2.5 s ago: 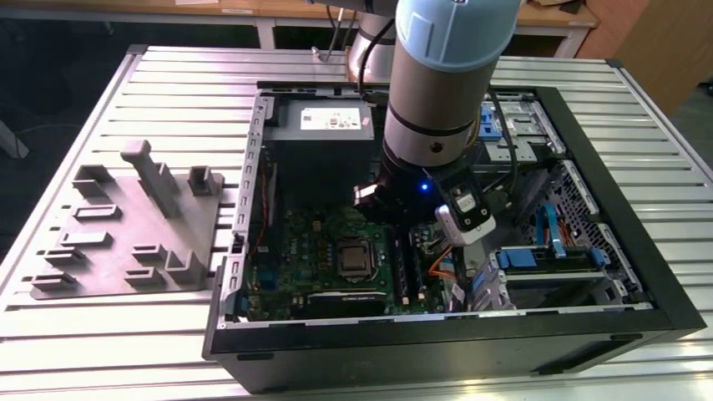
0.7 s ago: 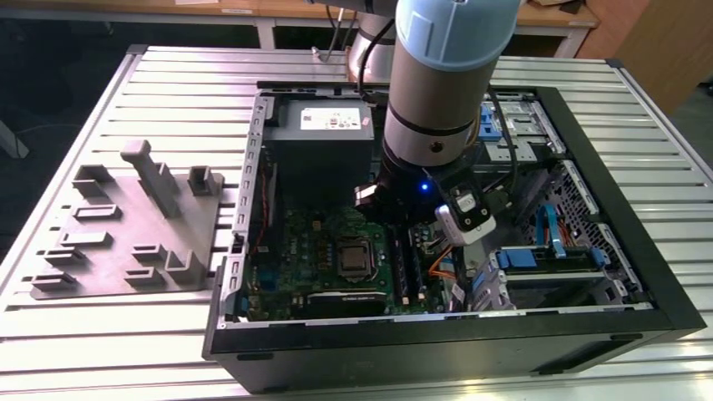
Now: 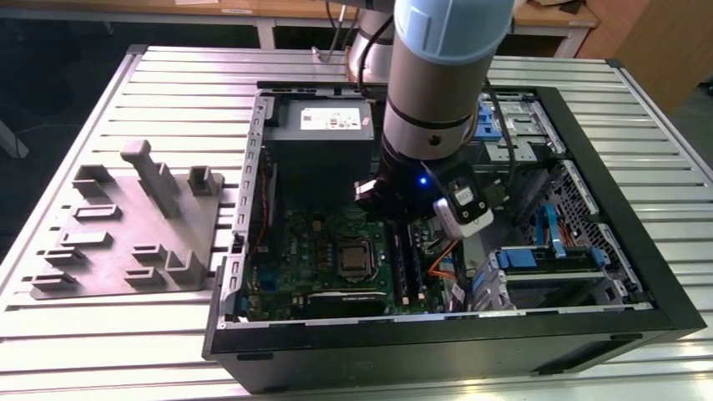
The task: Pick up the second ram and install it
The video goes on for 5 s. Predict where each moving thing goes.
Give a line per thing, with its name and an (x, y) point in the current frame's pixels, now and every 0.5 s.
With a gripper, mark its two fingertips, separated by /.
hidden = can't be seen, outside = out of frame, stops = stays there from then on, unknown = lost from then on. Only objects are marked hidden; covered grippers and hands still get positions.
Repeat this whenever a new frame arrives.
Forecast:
gripper: (407, 237)/(407, 237) (407, 231)/(406, 231) (406, 226)/(405, 226) stops

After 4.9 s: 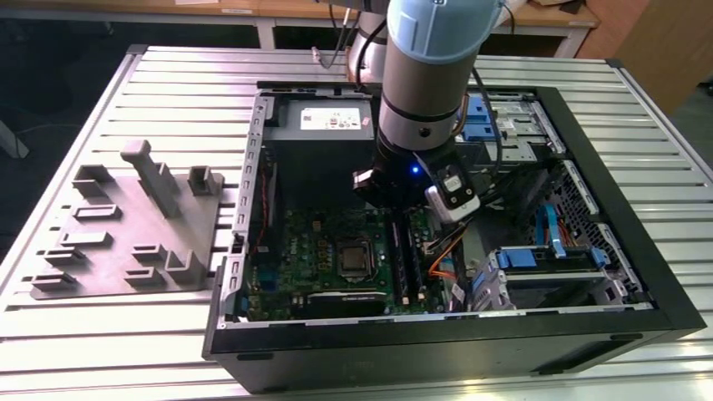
gripper: (403, 225)/(403, 225) (404, 221)/(404, 221) (405, 219)/(404, 219) (405, 223)/(405, 223) (406, 233)/(406, 233) (408, 243)/(408, 243) (410, 255)/(409, 255) (411, 267)/(411, 267) (412, 271)/(412, 271) stops

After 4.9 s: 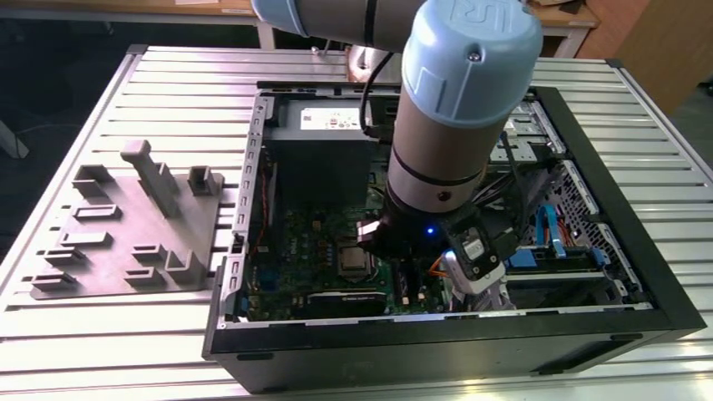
gripper: (411, 274)/(411, 274) (411, 275)/(411, 275) (411, 275)/(411, 275) (411, 276)/(410, 276) (410, 277)/(410, 277) (410, 277)/(410, 277) (411, 273)/(411, 273) (413, 266)/(413, 266) (413, 264)/(413, 264) (411, 251)/(411, 251) (411, 247)/(411, 247)

